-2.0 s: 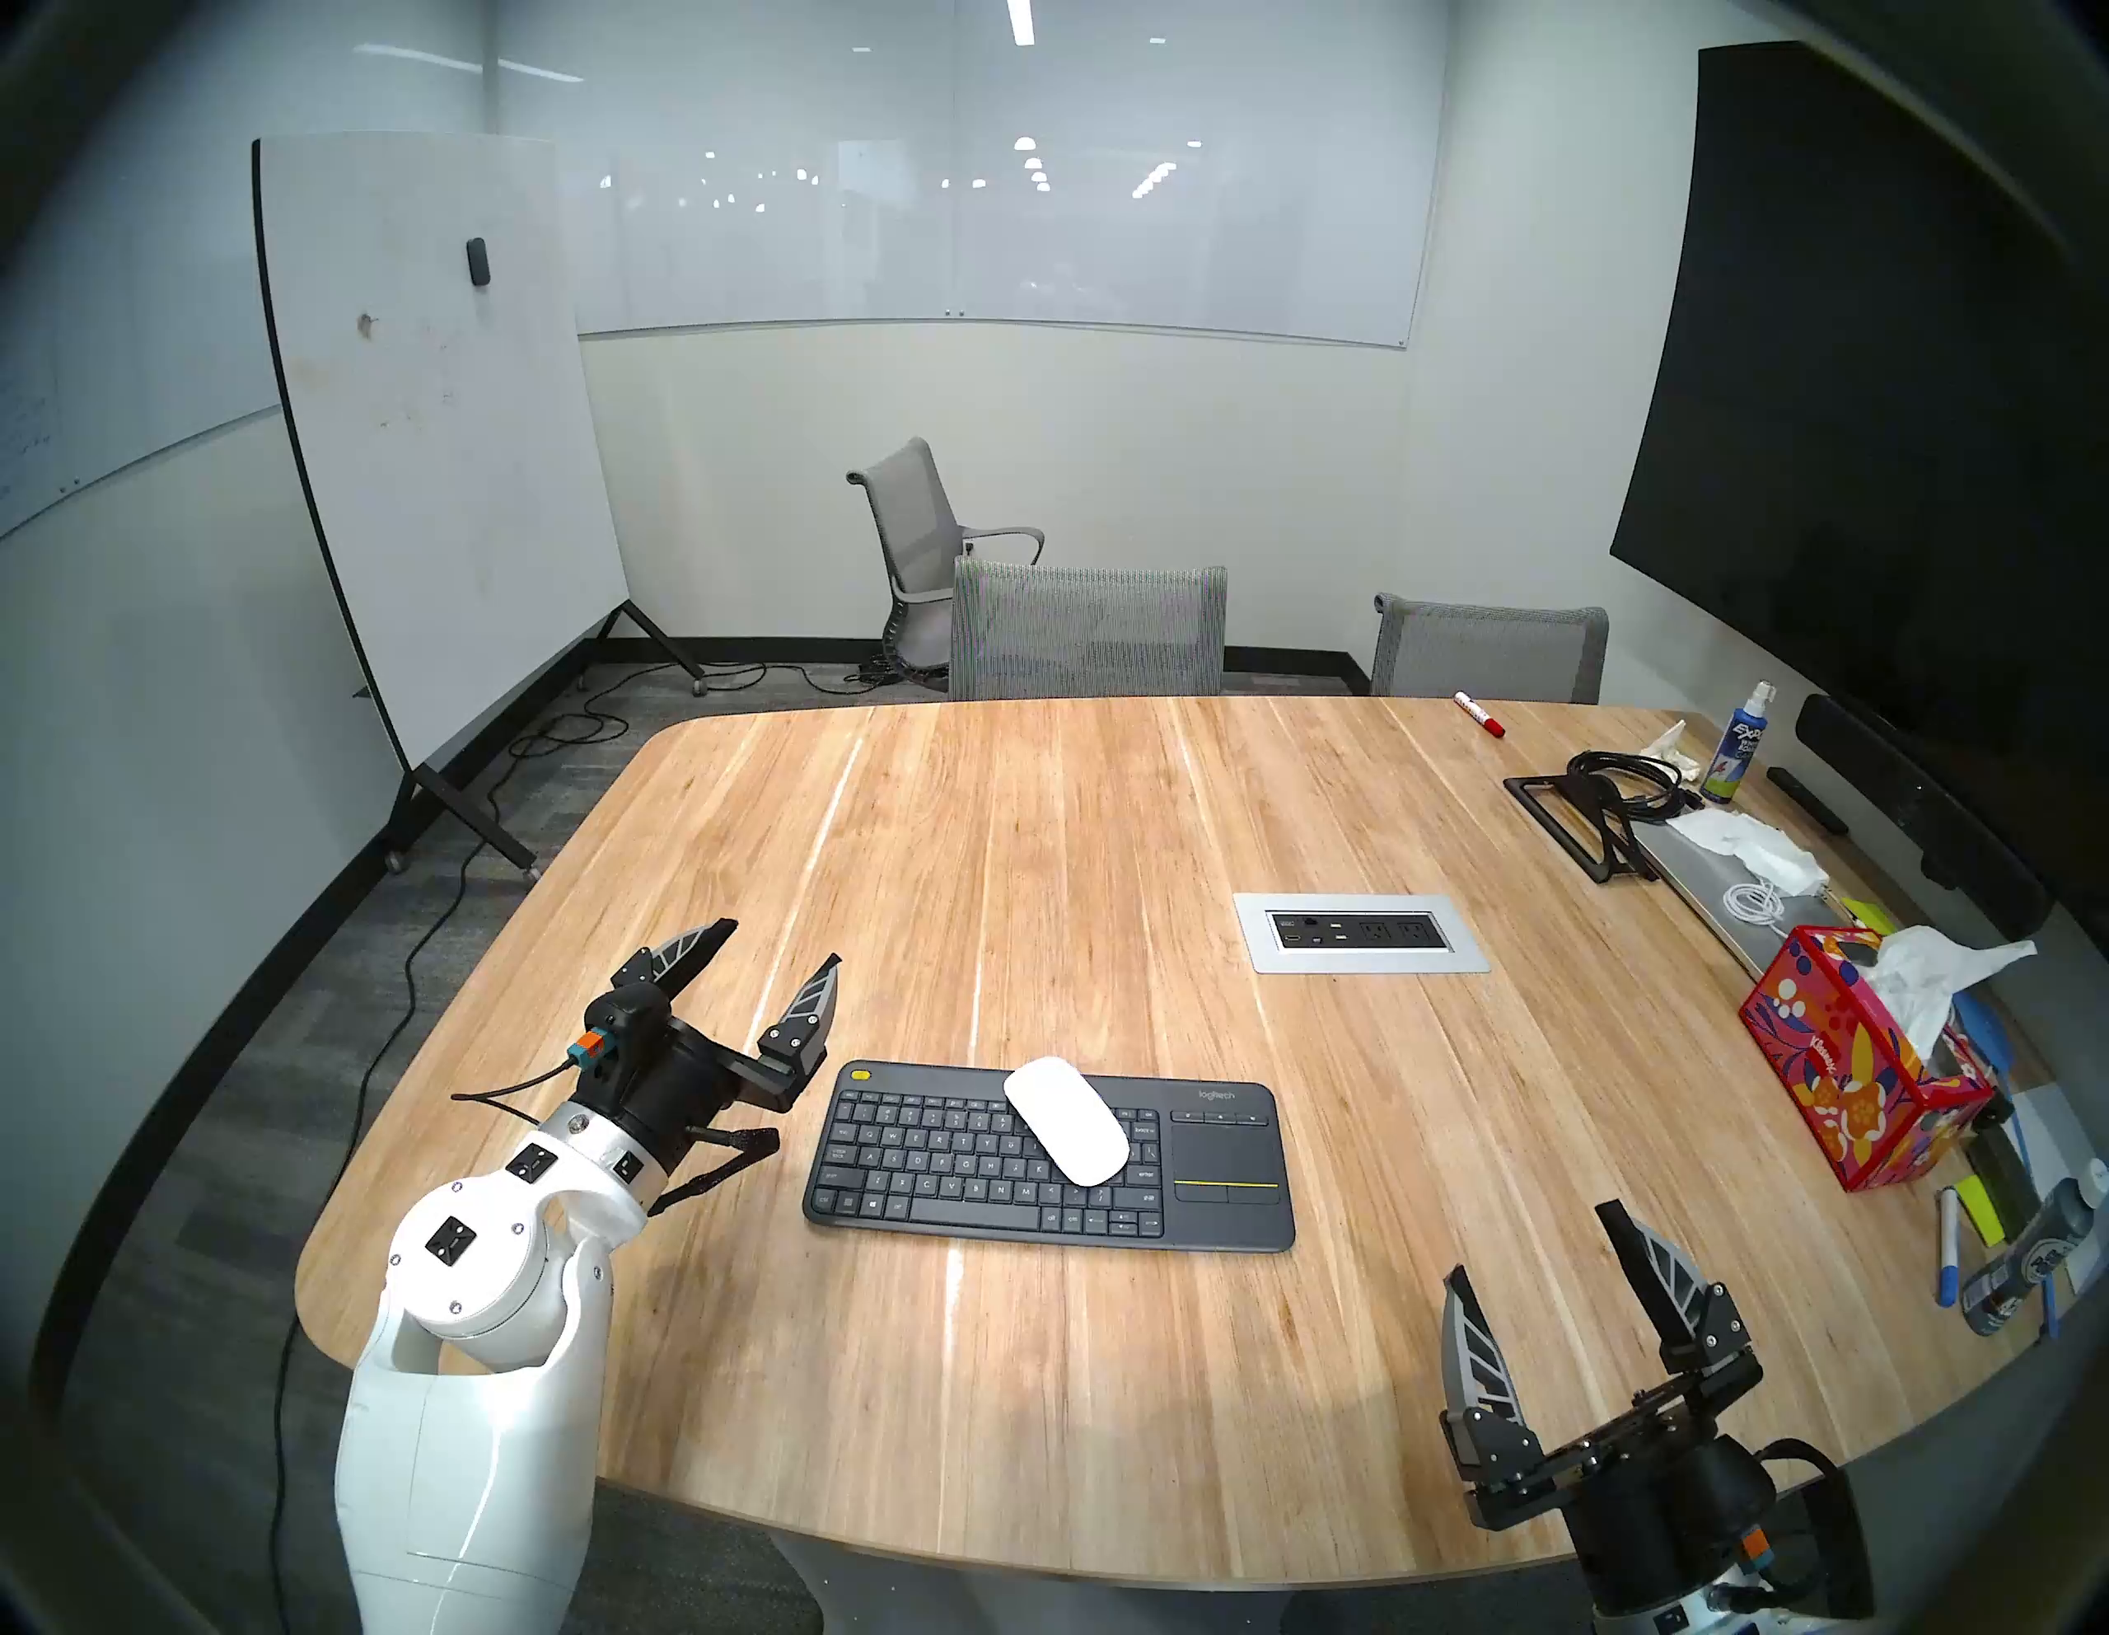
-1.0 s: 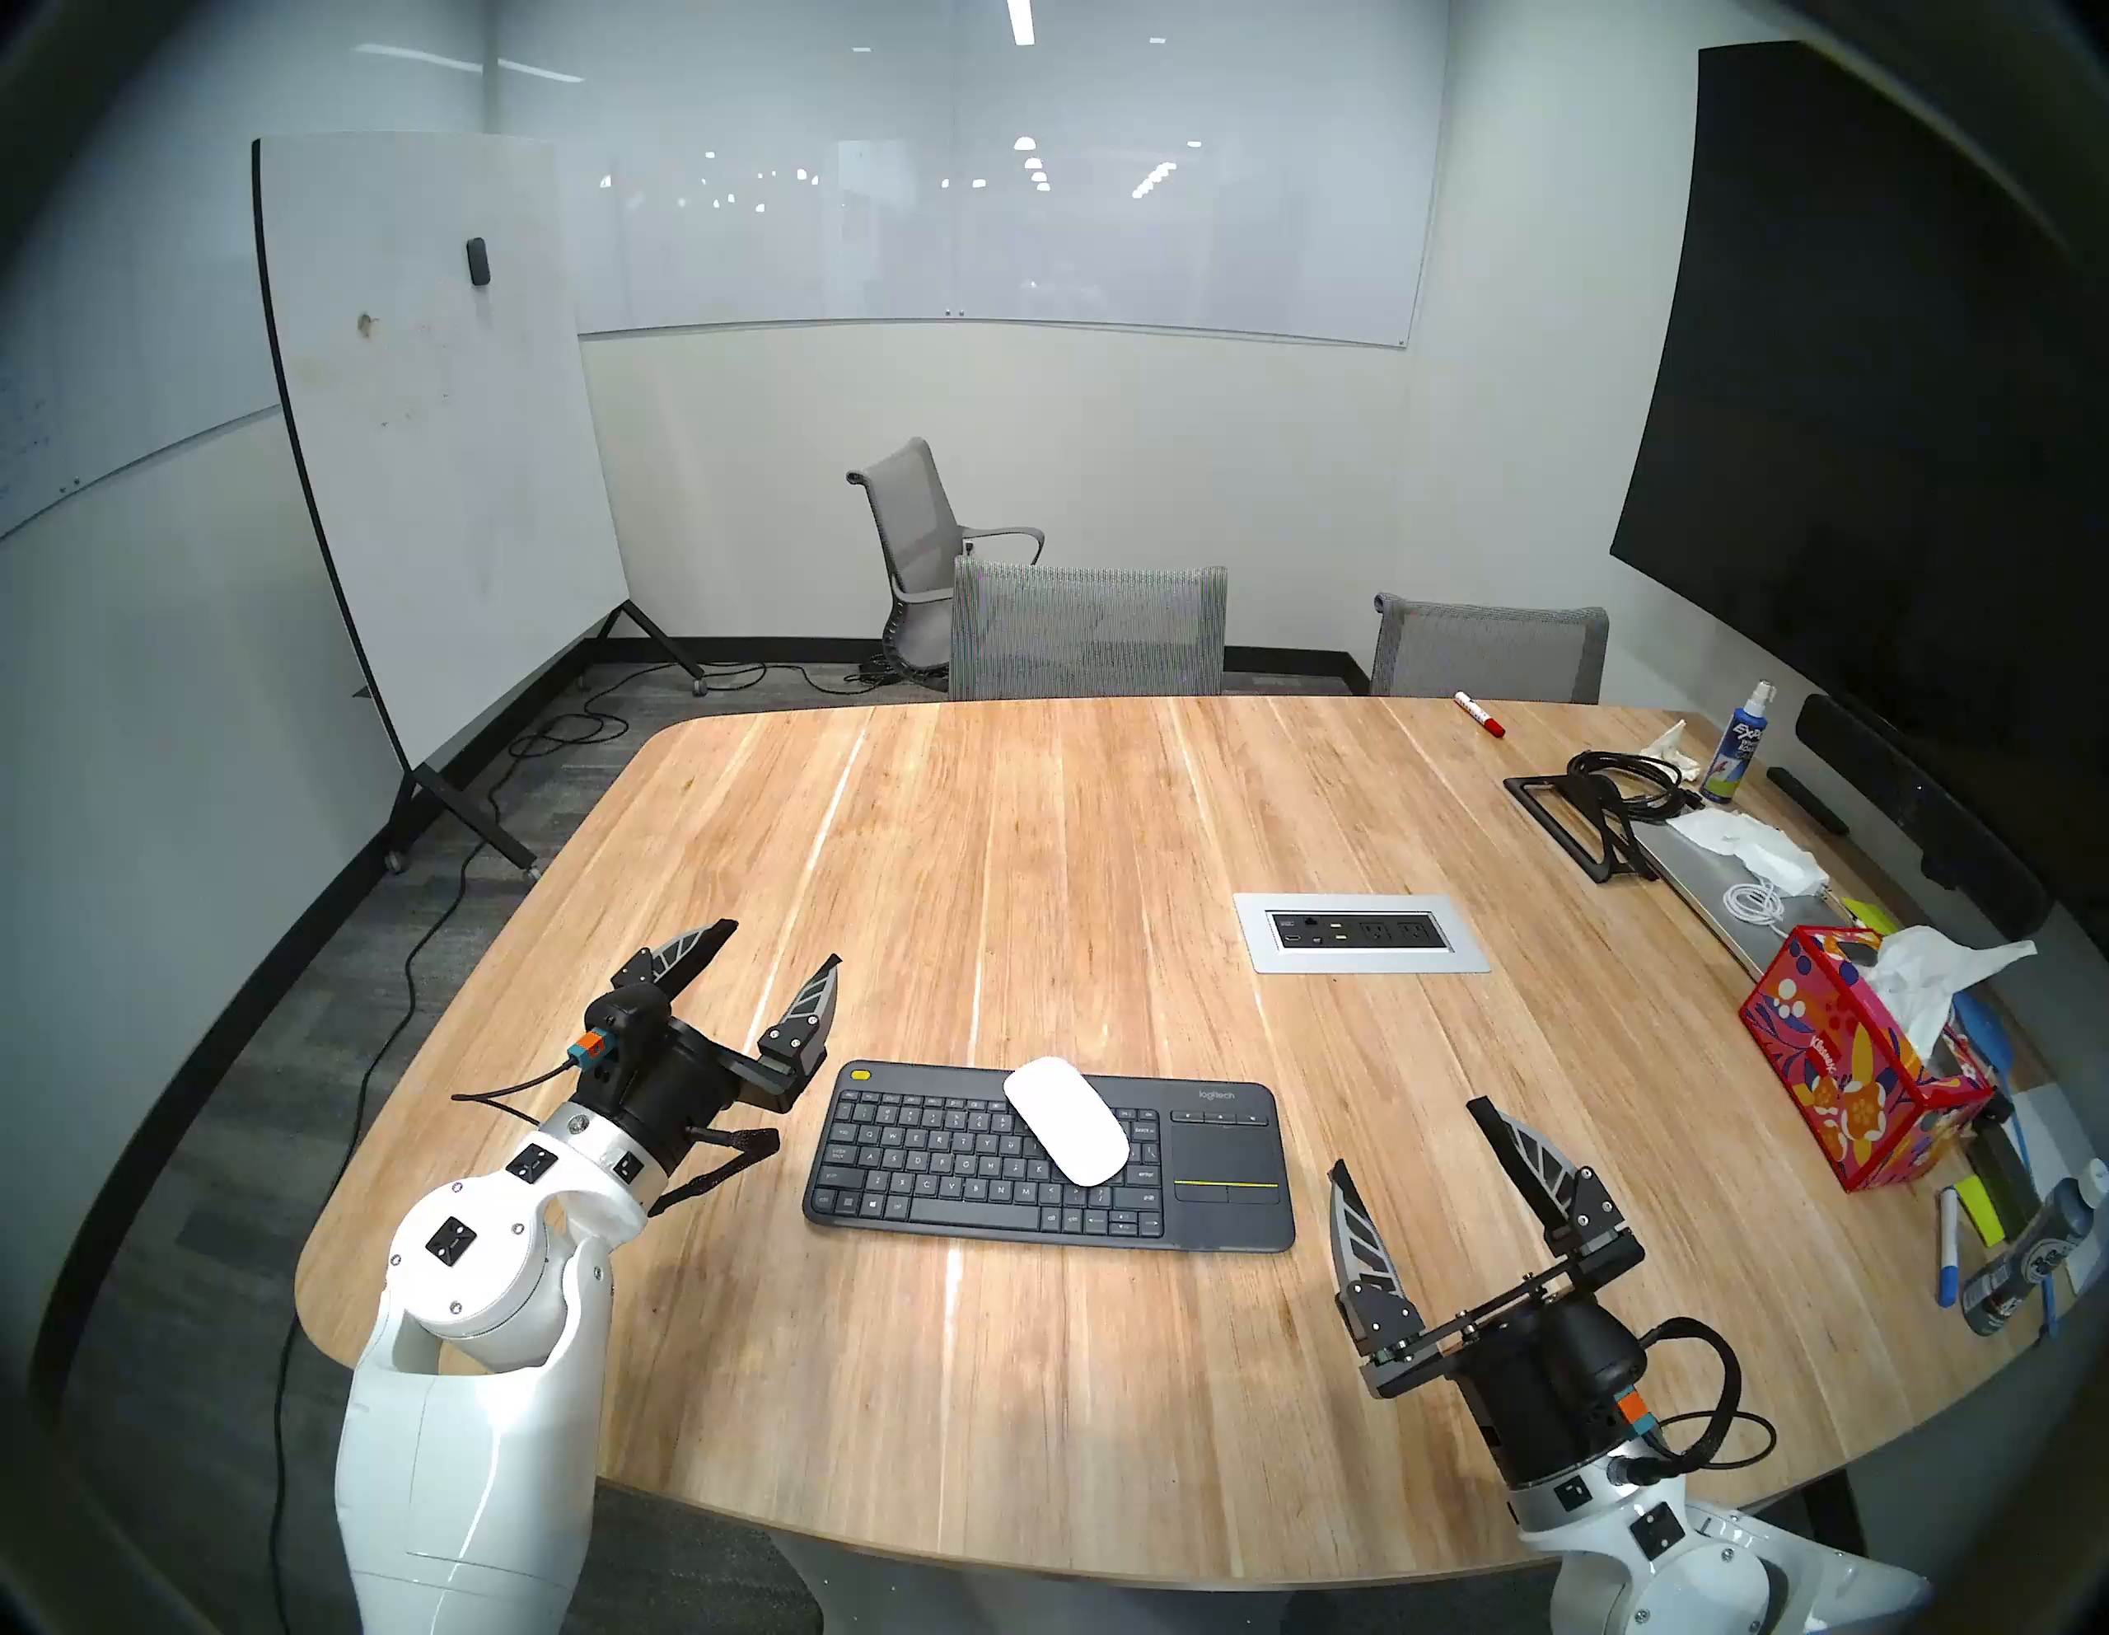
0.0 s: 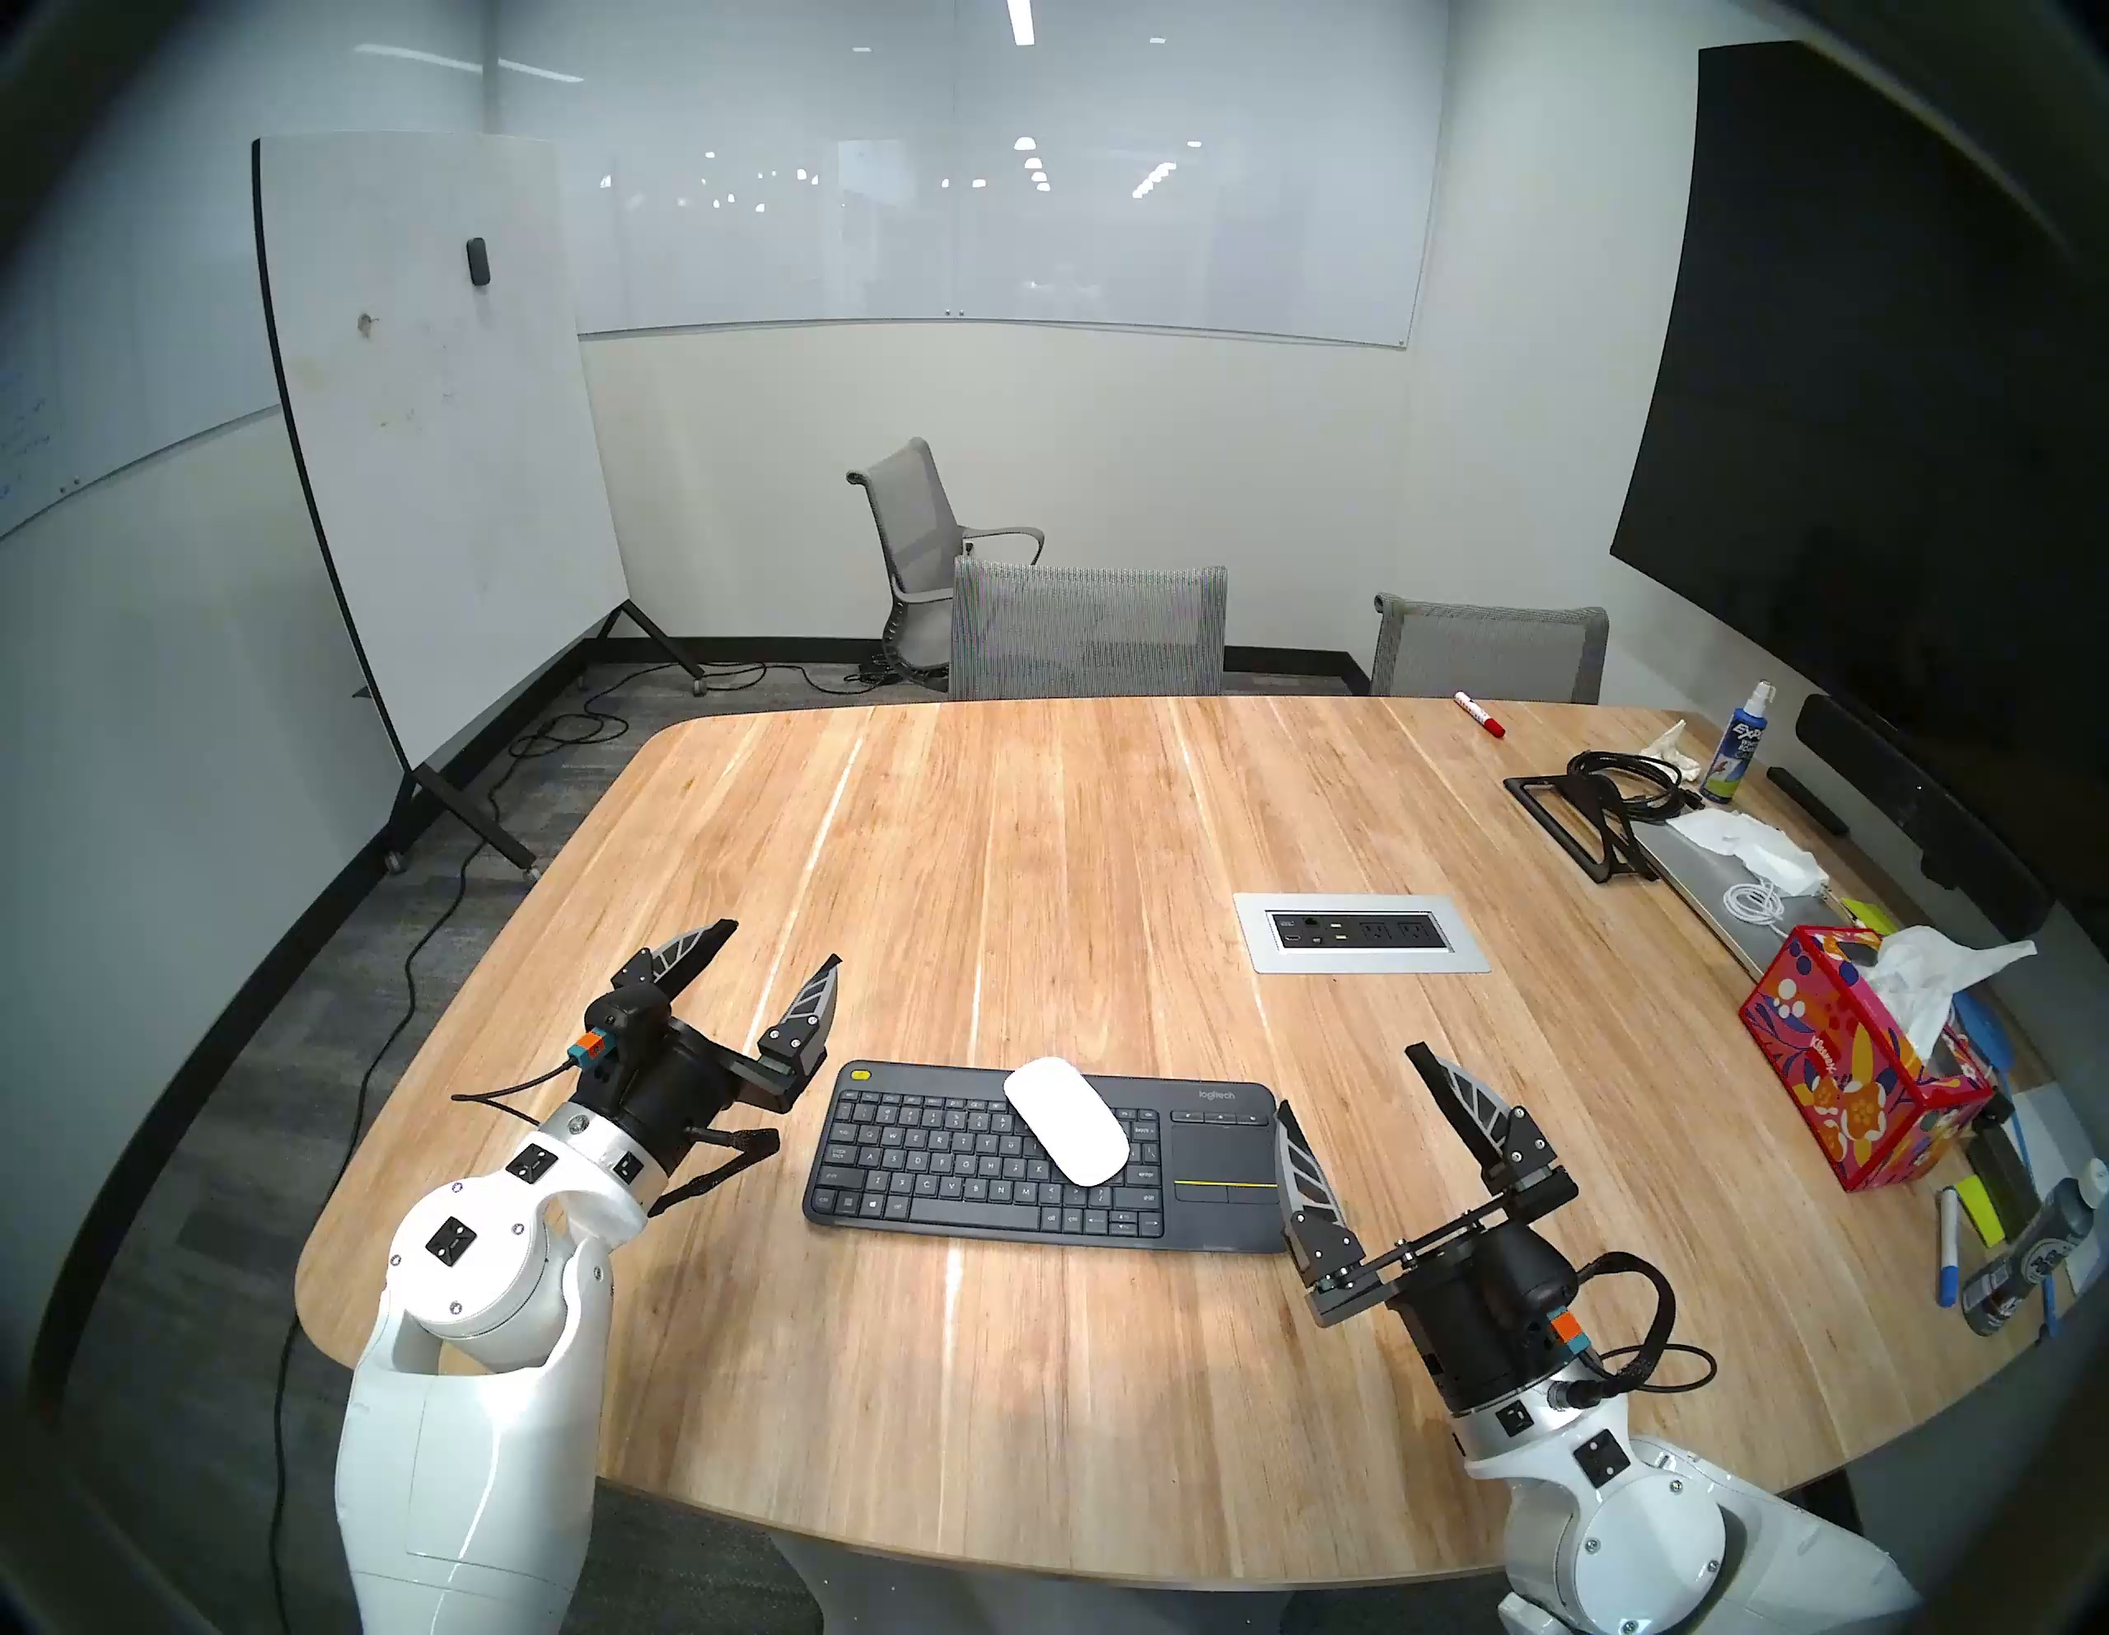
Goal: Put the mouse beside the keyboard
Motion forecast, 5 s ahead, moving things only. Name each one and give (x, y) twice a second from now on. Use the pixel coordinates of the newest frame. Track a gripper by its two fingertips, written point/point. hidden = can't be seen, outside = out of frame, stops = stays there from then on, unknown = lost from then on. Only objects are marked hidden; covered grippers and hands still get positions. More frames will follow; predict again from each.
robot's right gripper: (1406, 1048)/(1286, 1101) (1352, 1050)/(1236, 1103) (1331, 1007)/(1216, 1058) (1298, 995)/(1183, 1044) (1249, 1004)/(1139, 1053) (1213, 996)/(1107, 1042) (1182, 1017)/(1086, 1067) (1164, 1043)/(1076, 1092) (1122, 1039)/(1034, 1091) (1115, 1059)/(1028, 1115) (1119, 1072)/(1035, 1128)

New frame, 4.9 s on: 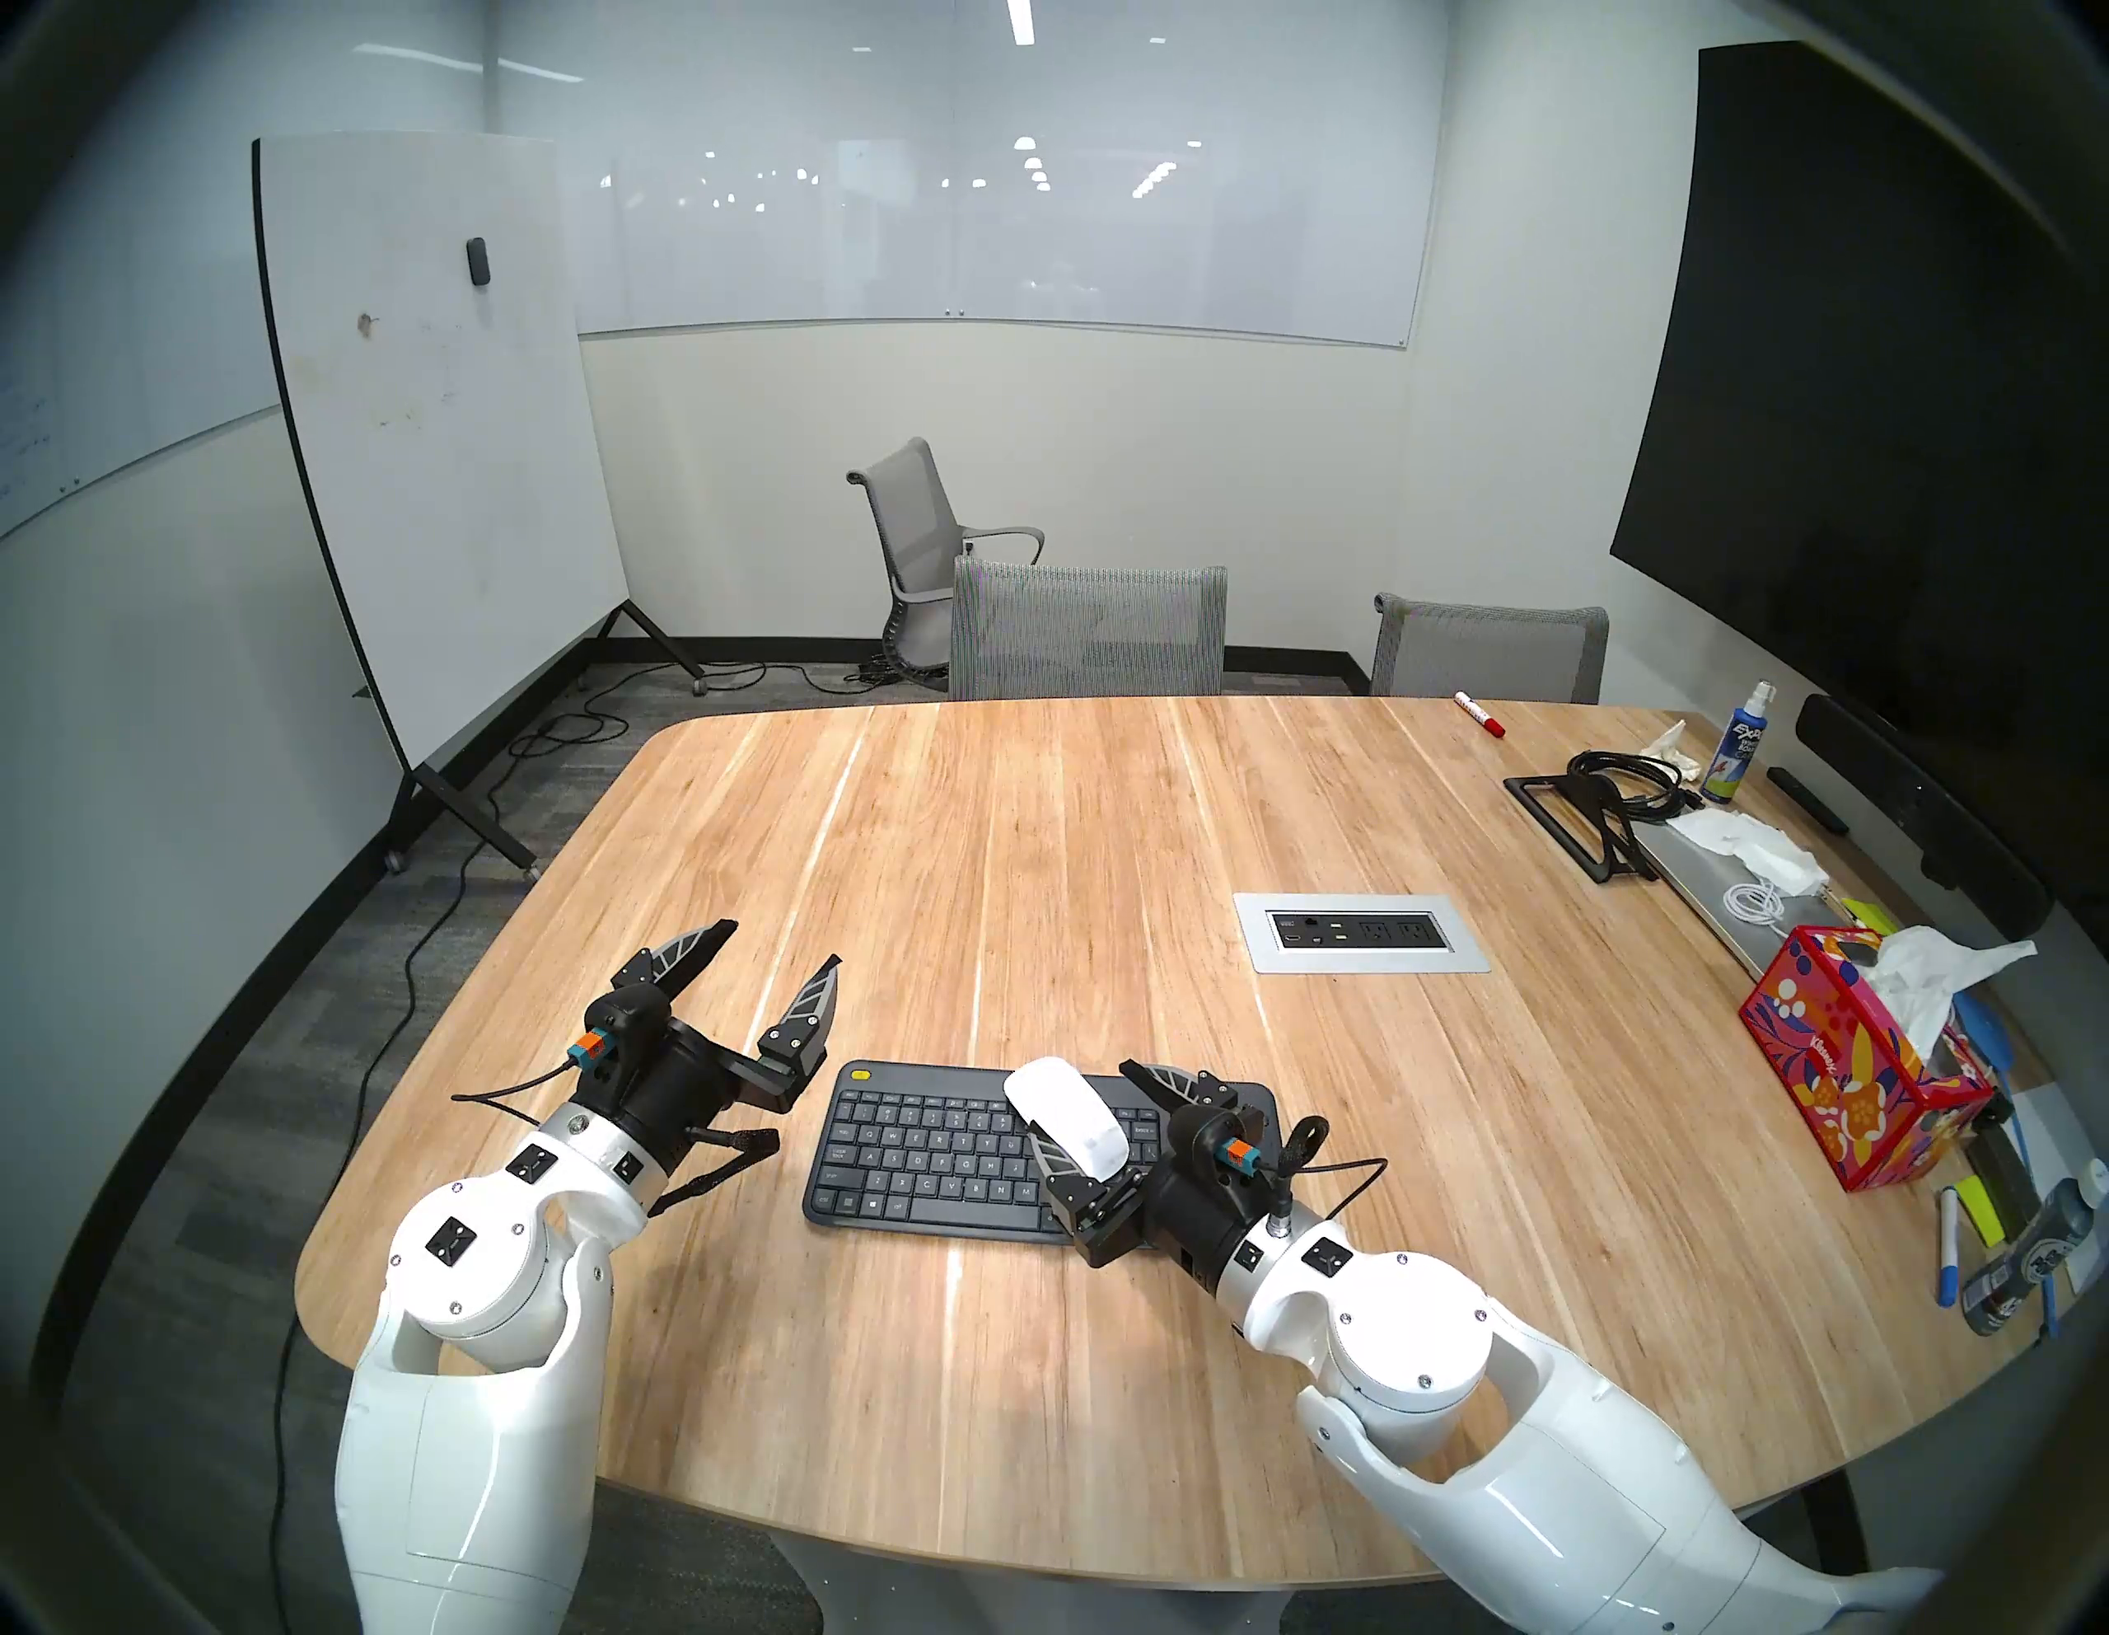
white computer mouse: (1064, 1121) (1064, 1121) (1064, 1121) (1064, 1121) (1065, 1121) (1067, 1121) (1070, 1121) (1076, 1114) (1100, 1097) (1178, 1081) (1260, 1081)
robot's right gripper: (1118, 1070)/(1034, 1126) (1118, 1082)/(1036, 1136) (1110, 1085)/(1030, 1138) (1102, 1081)/(1023, 1136) (1111, 1074)/(1032, 1126) (1118, 1083)/(1041, 1135) (1108, 1099)/(1031, 1155) (1111, 1087)/(1035, 1143) (1111, 1092)/(1071, 1119) (1188, 1060)/(1146, 1084) (1287, 1079)/(1241, 1097)

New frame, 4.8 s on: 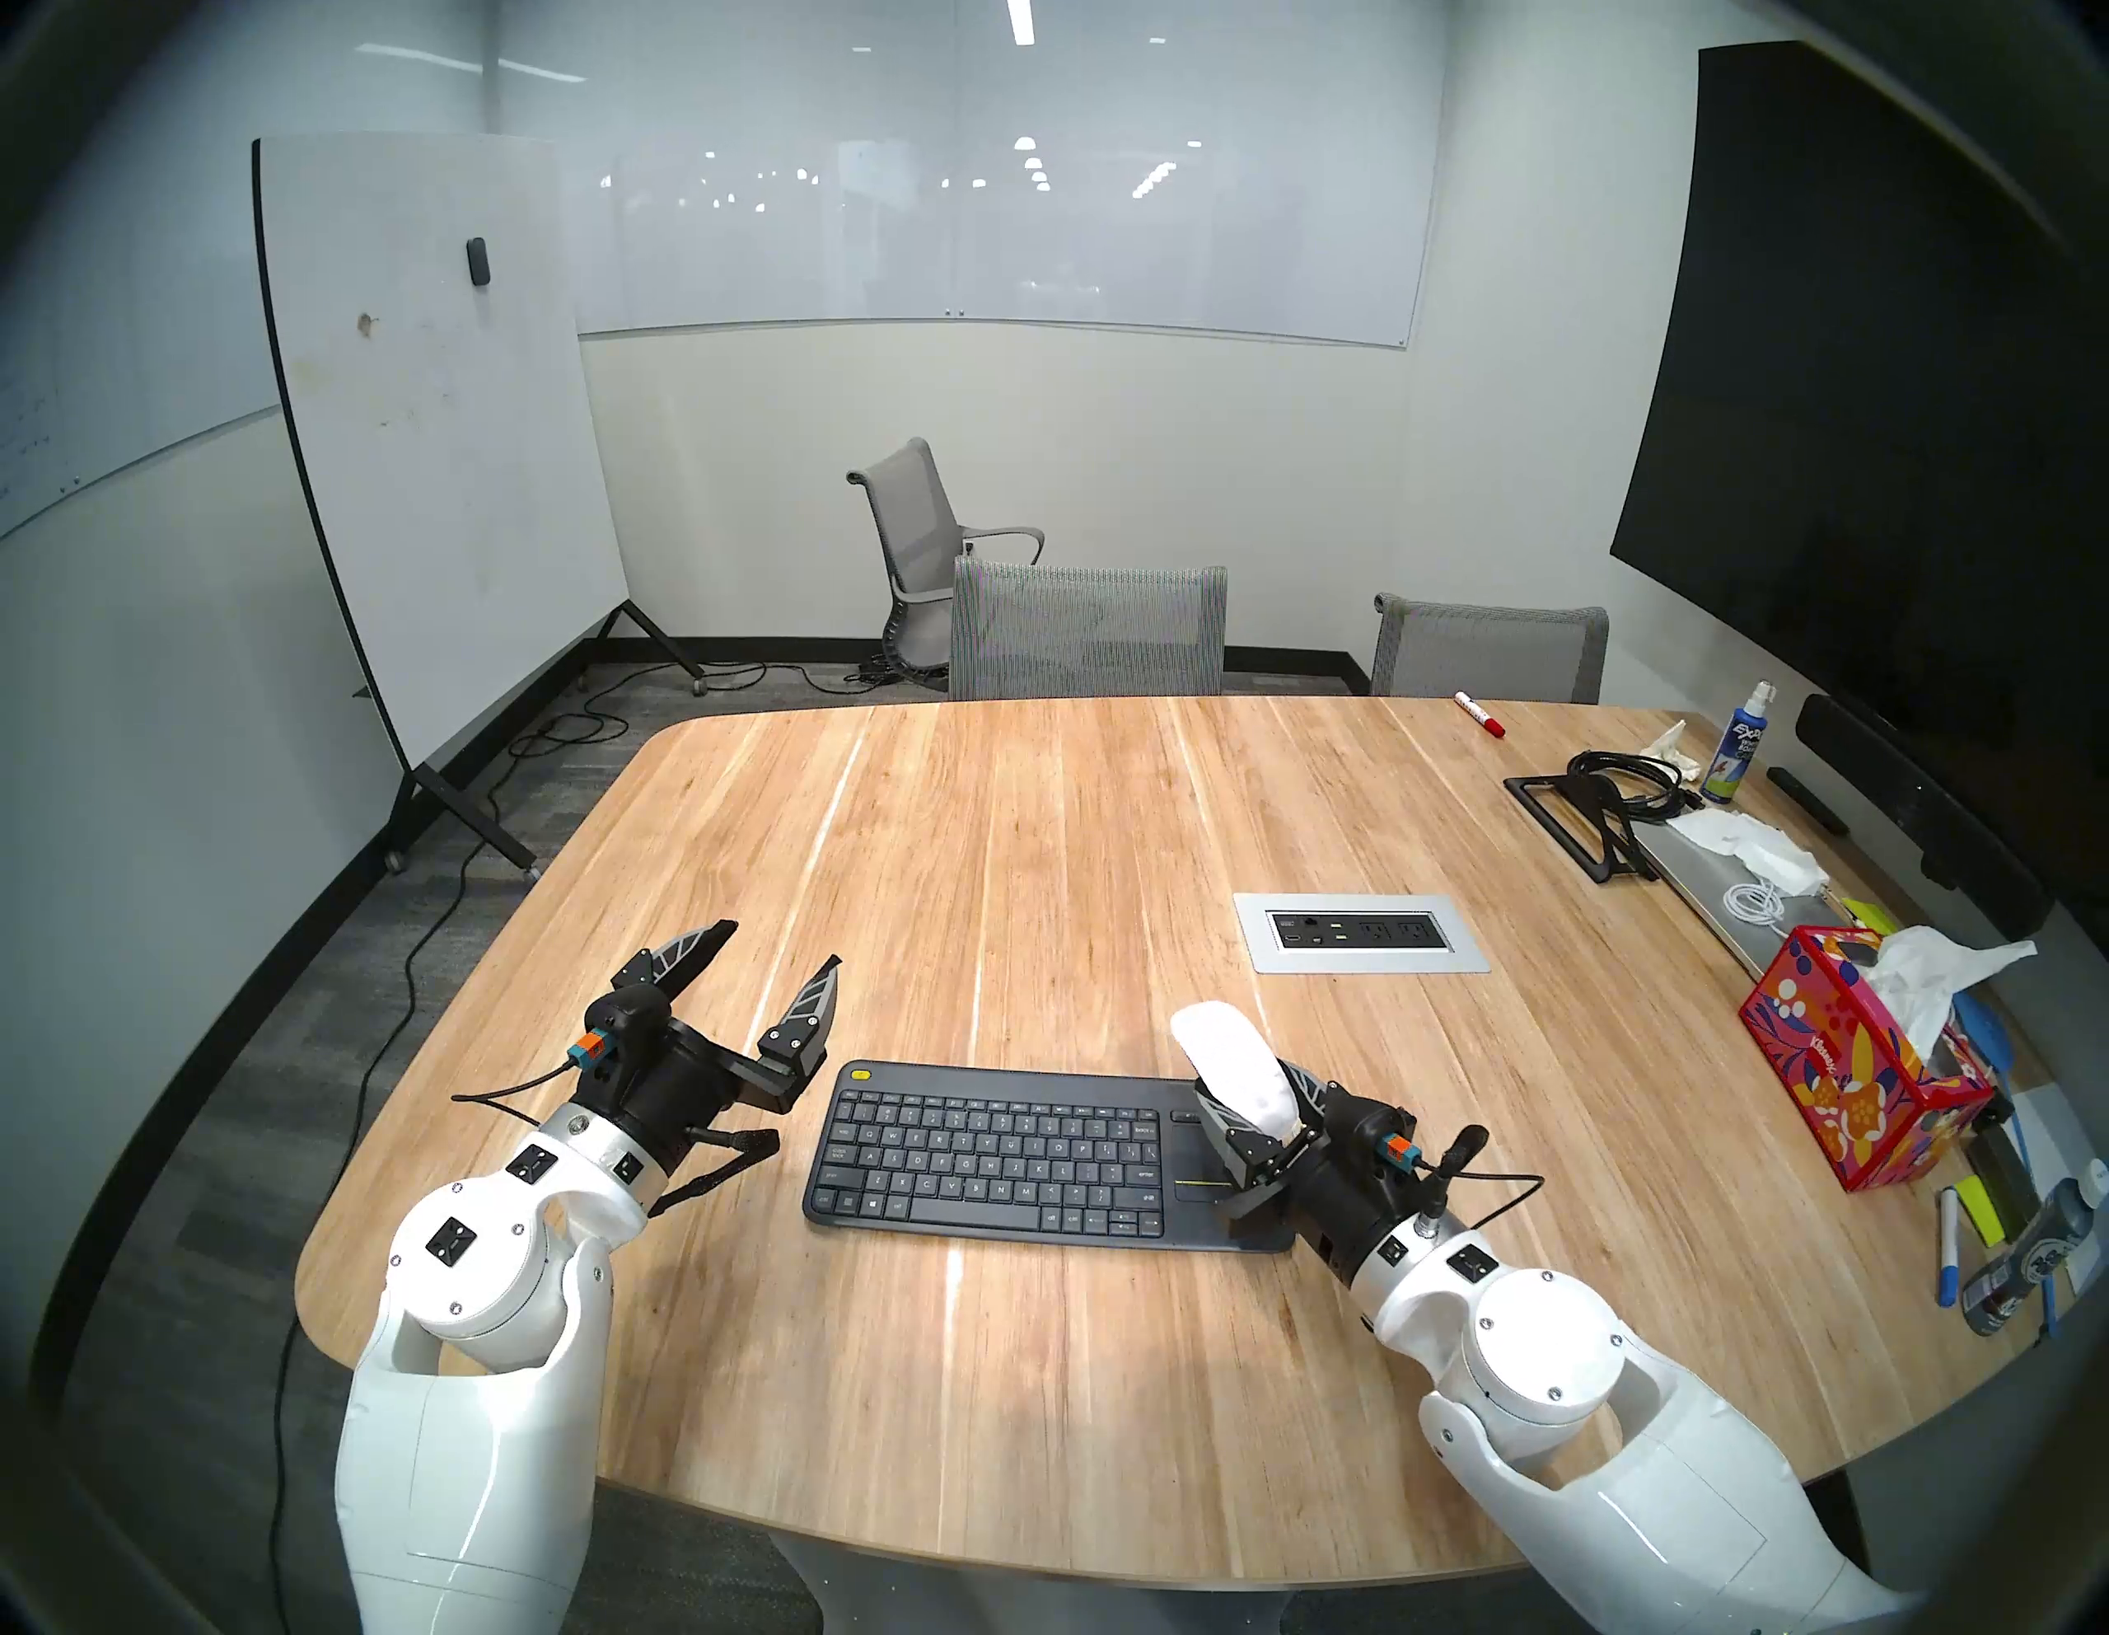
white computer mouse: (1236, 1071) (1297, 1097) (1359, 1122) (1420, 1147) (1404, 1165) (1406, 1173) (1400, 1187) (1393, 1198) (1387, 1199) stops
robot's right gripper: (1252, 1064)/(1207, 1085) (1345, 1098)/(1298, 1114) (1426, 1122)/(1377, 1136) (1431, 1140)/(1382, 1152) (1413, 1160)/(1364, 1170) (1421, 1164)/(1370, 1172) (1408, 1188)/(1357, 1196) (1408, 1198)/(1357, 1204) (1401, 1201)/(1352, 1205) (1391, 1191)/(1342, 1195) (1405, 1185)/(1311, 1194)

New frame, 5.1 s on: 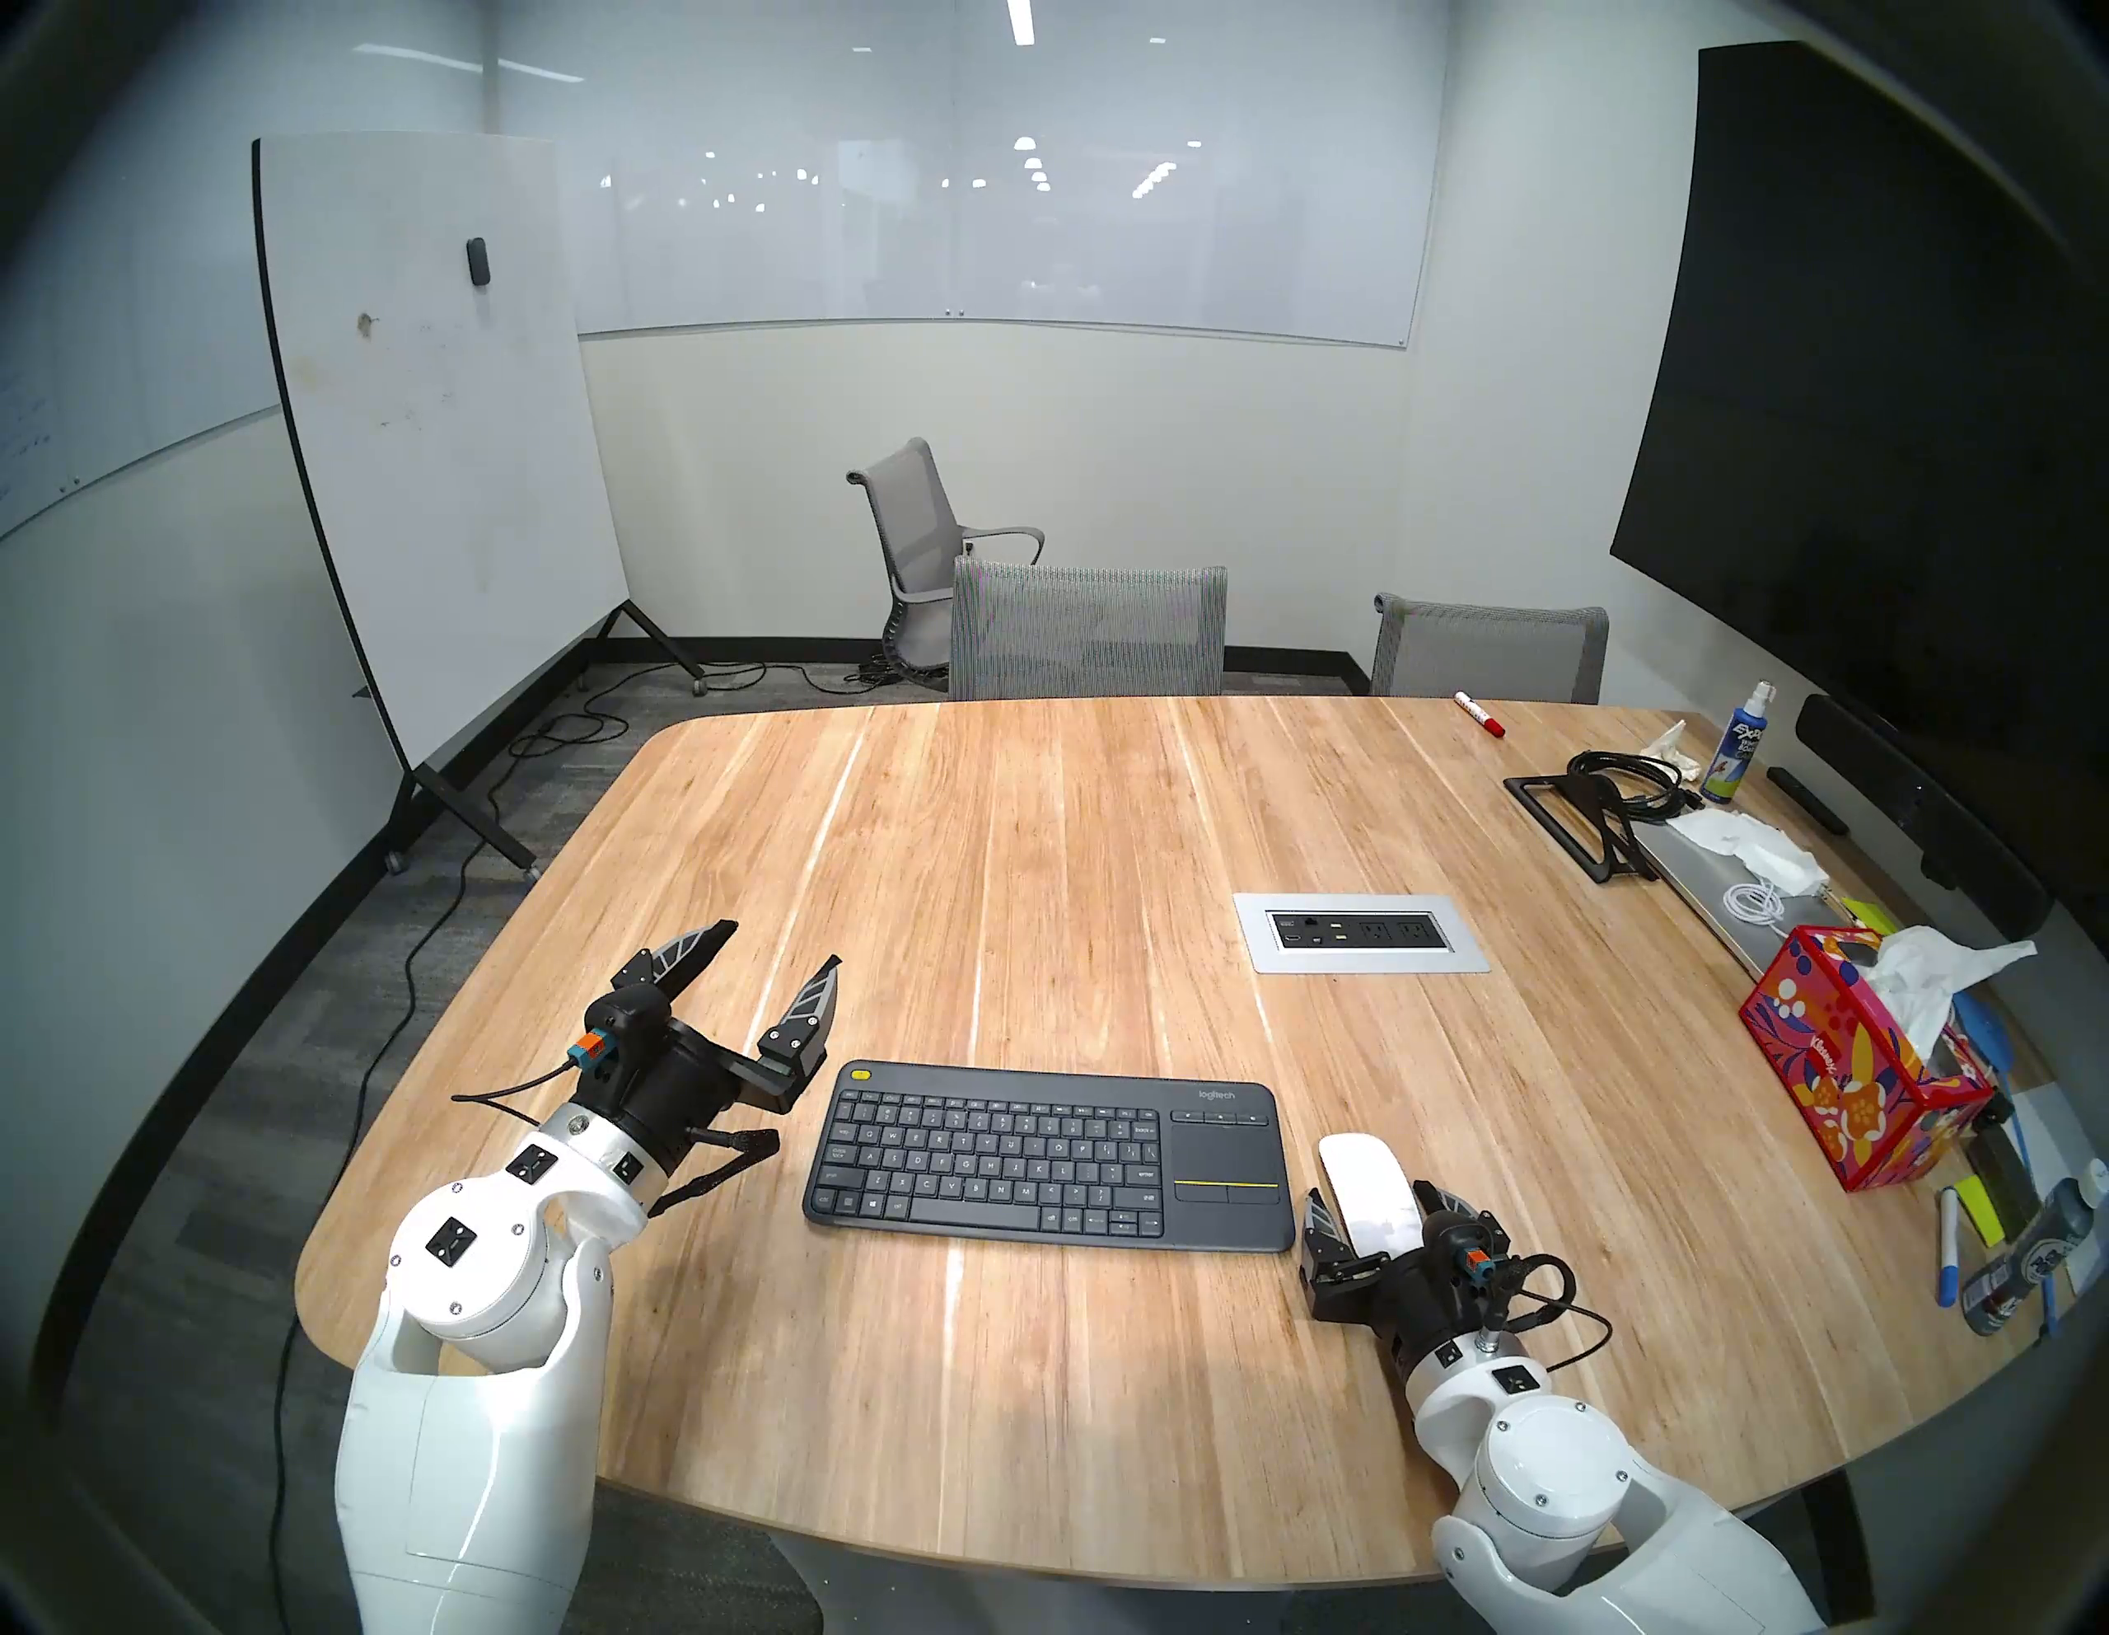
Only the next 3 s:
robot's right gripper: (1406, 1184)/(1312, 1192) (1420, 1175)/(1326, 1180) (1413, 1164)/(1320, 1170) (1435, 1128)/(1333, 1145) (1498, 1103)/(1384, 1126) (1561, 1093)/(1434, 1122) (1615, 1137)/(1490, 1176)

